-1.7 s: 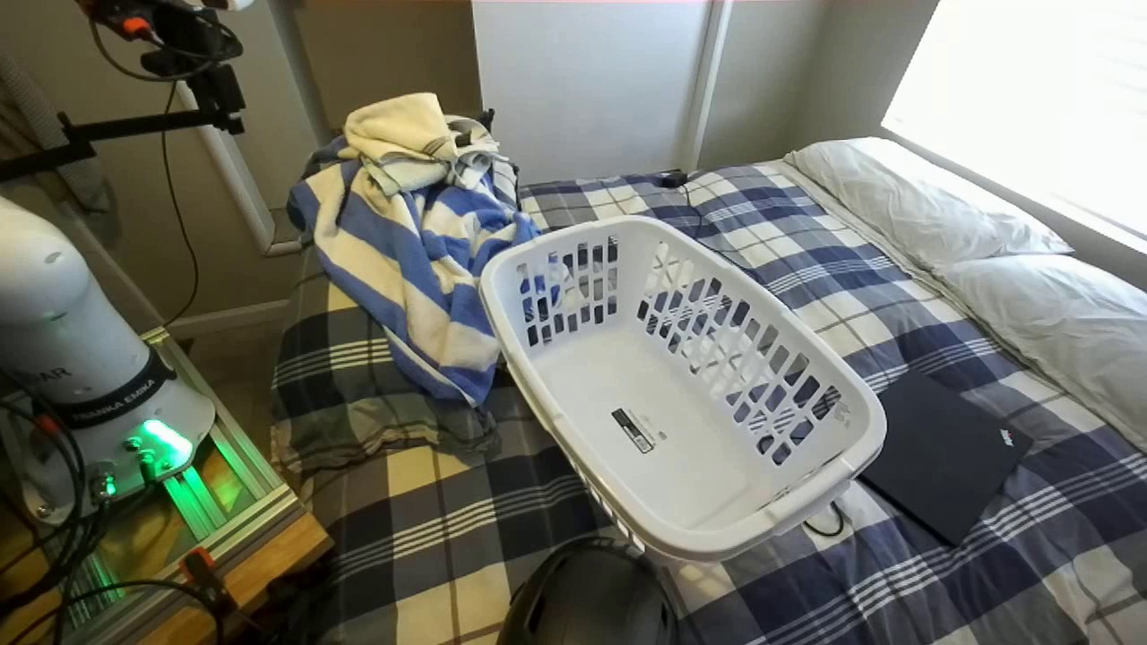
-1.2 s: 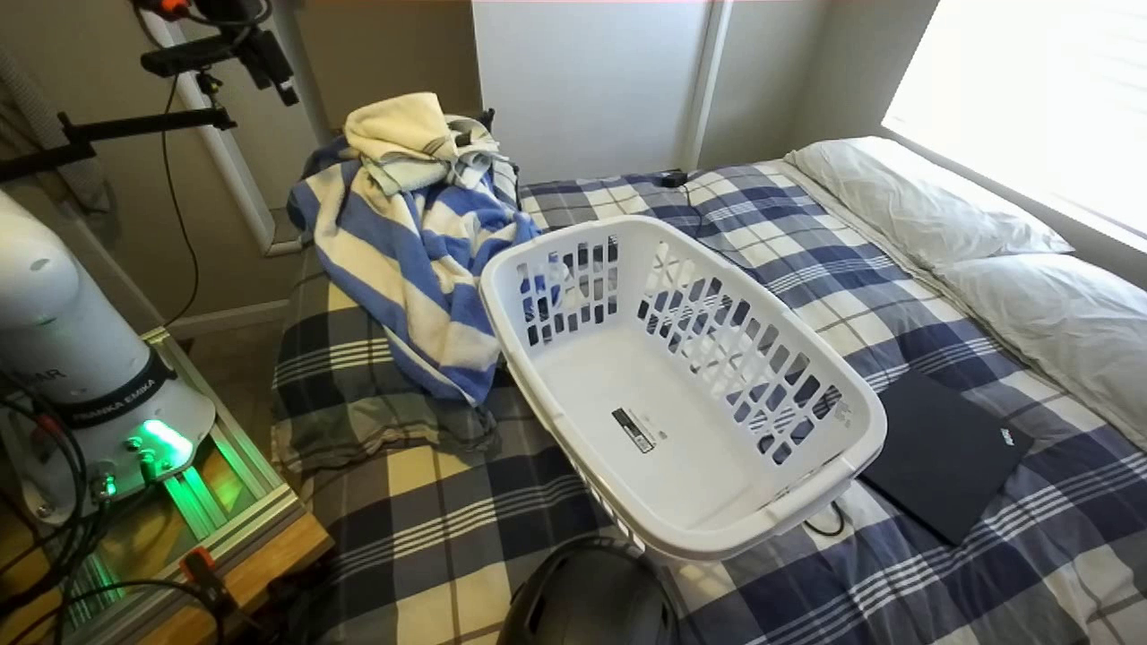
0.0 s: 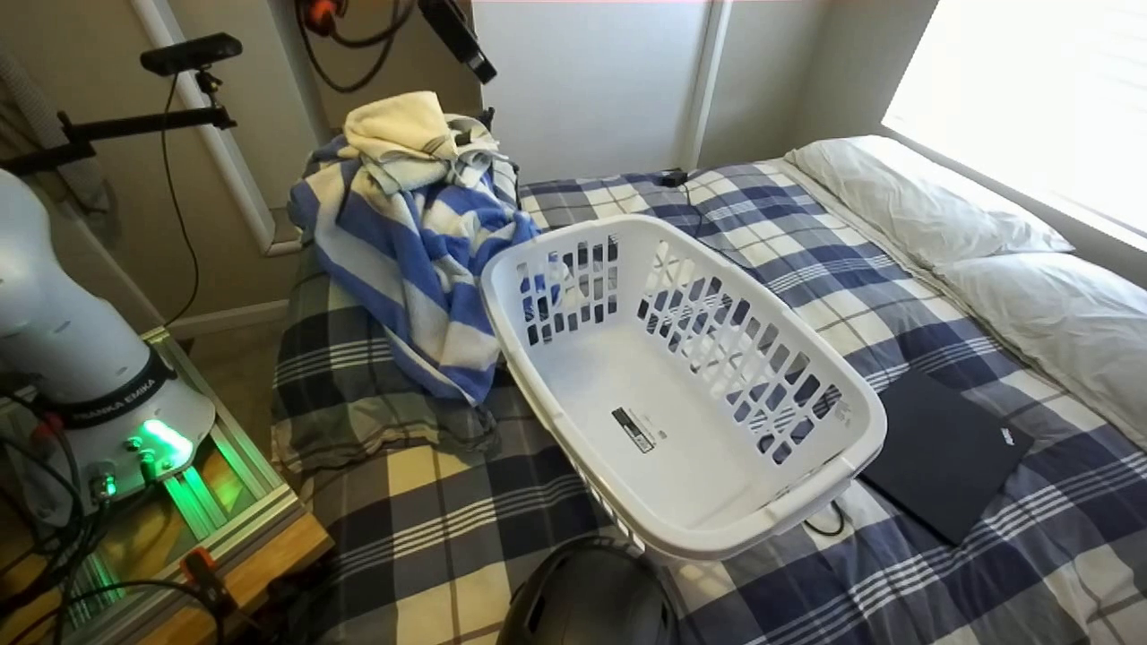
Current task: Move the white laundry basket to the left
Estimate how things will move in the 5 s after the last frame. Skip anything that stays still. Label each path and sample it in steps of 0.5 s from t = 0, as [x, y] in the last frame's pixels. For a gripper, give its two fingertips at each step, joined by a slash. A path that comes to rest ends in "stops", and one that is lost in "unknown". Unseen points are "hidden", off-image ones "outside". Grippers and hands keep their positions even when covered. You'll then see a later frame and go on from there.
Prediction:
gripper: [490, 77]/[473, 44] [518, 181]/[510, 140] [524, 180]/[517, 137] [581, 184]/[587, 124] [602, 279]/[636, 208] [609, 337]/[661, 276] [598, 367]/[657, 312] [561, 458]/[635, 425] [560, 494]/[633, 466] [582, 513]/[648, 479] [605, 522]/[643, 499]

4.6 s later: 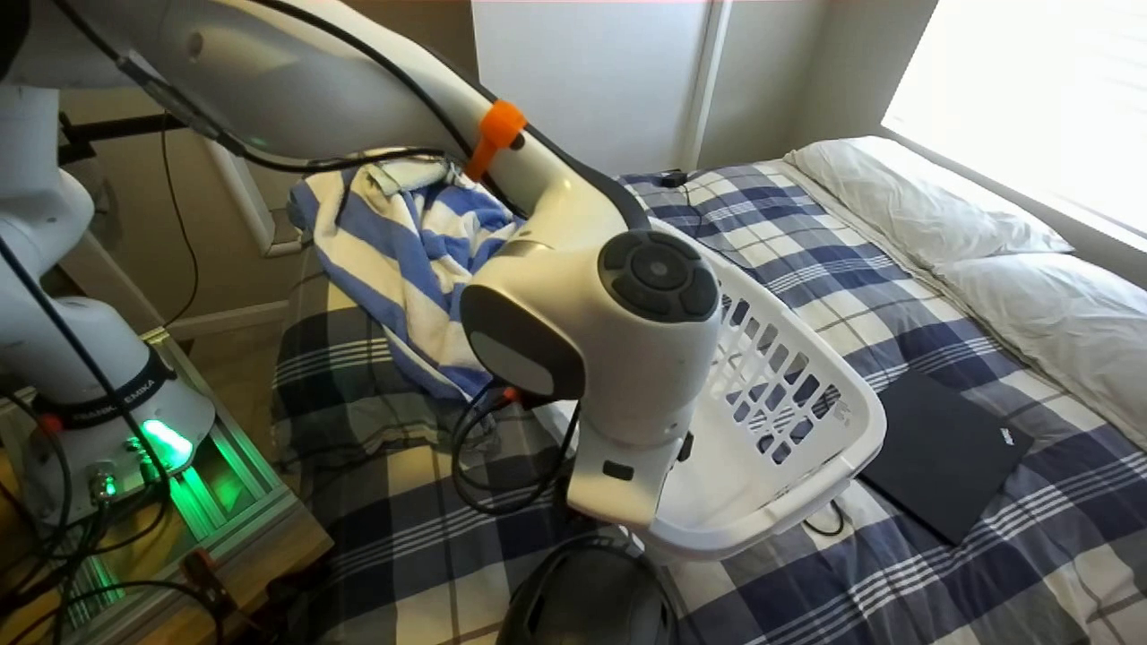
white laundry basket: [676, 383] [676, 383] [685, 381] [696, 379] [710, 377] [720, 371] [711, 368] [700, 362] [694, 354] [690, 344] [685, 341]
gripper: [585, 517]/[649, 482] [609, 522]/[640, 502] [623, 515]/[638, 504] [686, 466]/[686, 466] [733, 459]/[733, 459] [730, 465]/[730, 465] [686, 472]/[686, 472] [637, 467]/[637, 467] [622, 434]/[622, 434] [602, 411]/[602, 411] [593, 411]/[593, 411]

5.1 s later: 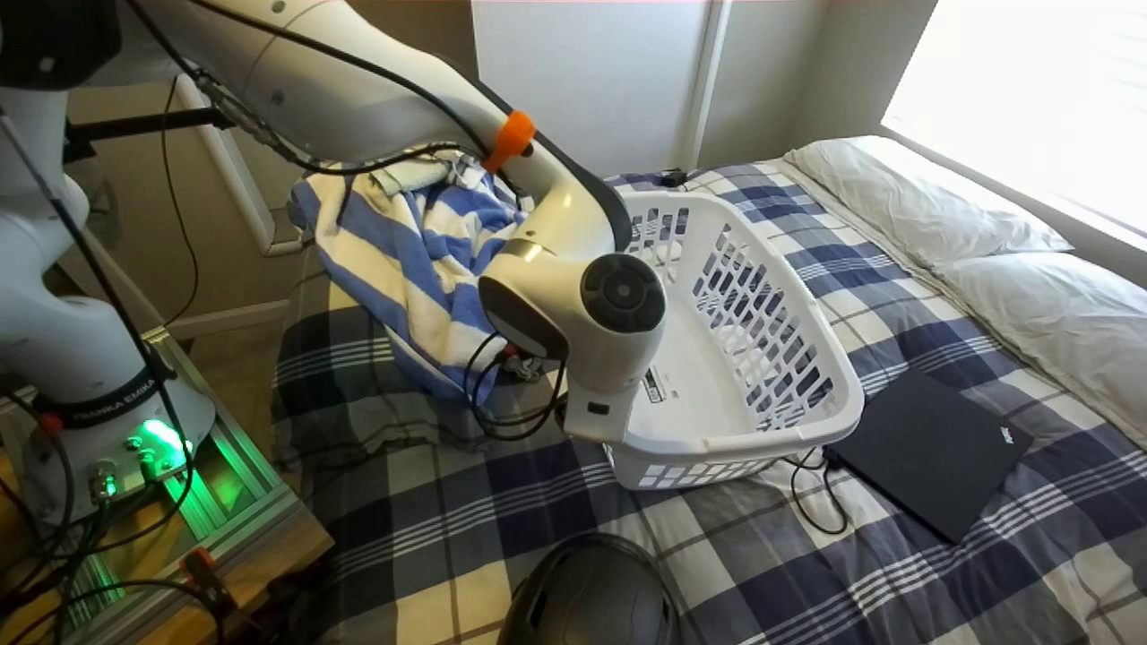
white laundry basket: [685, 340] [686, 340] [692, 331] [692, 316] [688, 301] [681, 288] [681, 284] [681, 283] [678, 279] [668, 261] [660, 250]
gripper: [593, 411]/[593, 411] [597, 412]/[597, 412] [610, 396]/[610, 396] [618, 379]/[618, 379] [617, 362]/[617, 362] [616, 349]/[616, 349] [621, 344]/[621, 344] [622, 344]/[622, 344] [621, 337]/[621, 337] [610, 313]/[610, 313] [603, 296]/[603, 296]

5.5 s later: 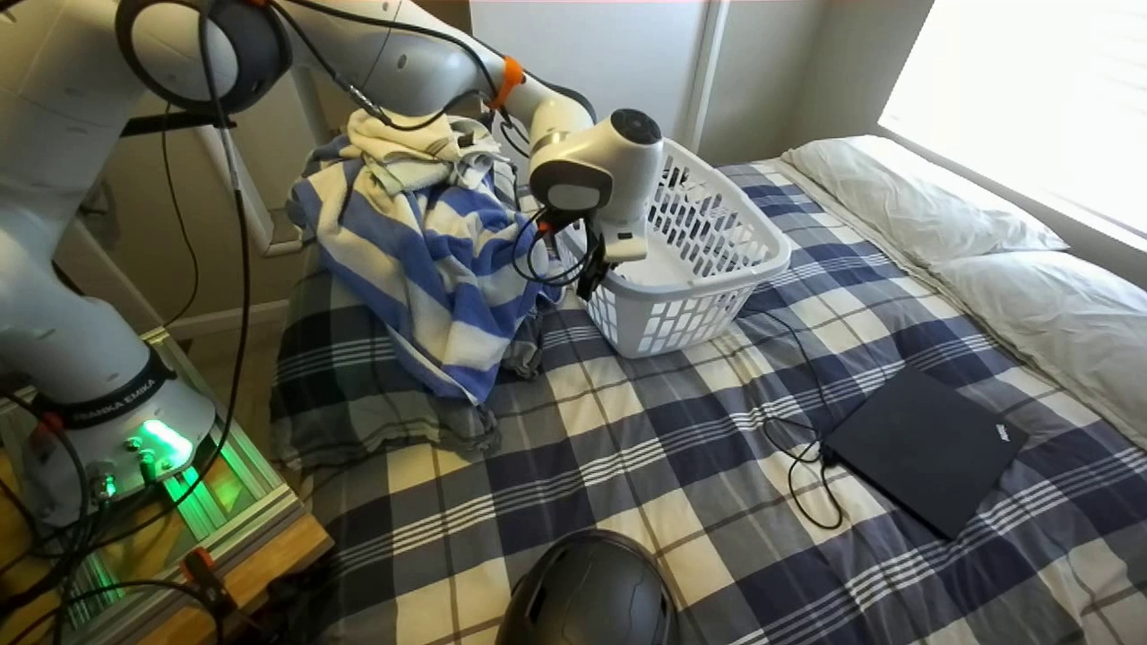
gripper: [599, 289]/[599, 289] [580, 304]/[589, 295] [571, 307]/[591, 289] [592, 291]/[611, 271] [607, 279]/[623, 254] [584, 266]/[599, 239] [585, 251]/[598, 220] [592, 235]/[605, 201] [592, 235]/[606, 201] [588, 241]/[608, 211] [563, 217]/[595, 204]

